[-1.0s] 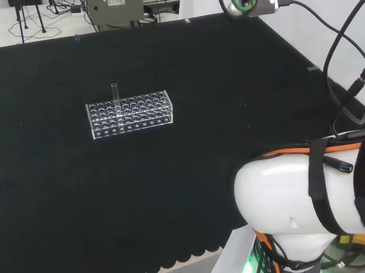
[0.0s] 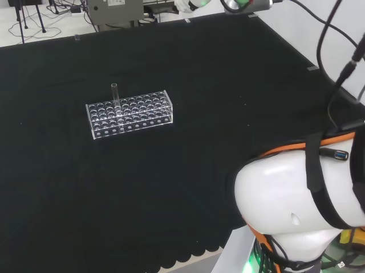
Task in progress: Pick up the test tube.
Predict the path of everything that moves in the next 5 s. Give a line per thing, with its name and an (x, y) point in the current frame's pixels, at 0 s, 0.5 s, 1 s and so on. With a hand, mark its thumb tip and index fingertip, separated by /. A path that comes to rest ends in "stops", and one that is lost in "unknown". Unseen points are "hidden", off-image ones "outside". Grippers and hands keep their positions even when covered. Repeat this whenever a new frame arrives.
white and black robot hand: (182, 8)/(173, 0) (170, 10)/(160, 0) (160, 18)/(150, 0) (151, 28)/(143, 2) (144, 39)/(135, 16) (138, 49)/(128, 29) (131, 59)/(120, 42) (124, 69)/(112, 54) (120, 77)/(109, 62) (118, 83)/(108, 68) (113, 93)/(103, 78)

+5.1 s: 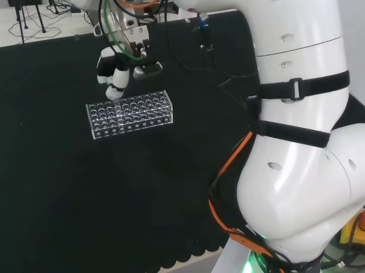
clear glass test tube: (118, 108) (118, 108) (118, 108) (118, 108) (117, 107) (117, 104) (117, 100) (115, 95) (115, 88) (114, 79) (114, 72)
white and black robot hand: (112, 95)/(102, 80) (115, 97)/(104, 84) (116, 97)/(108, 84) (113, 95)/(108, 85) (114, 95)/(108, 84) (115, 94)/(108, 84) (116, 92)/(107, 82) (115, 89)/(106, 78) (115, 83)/(106, 71) (116, 73)/(107, 61) (117, 65)/(108, 53)

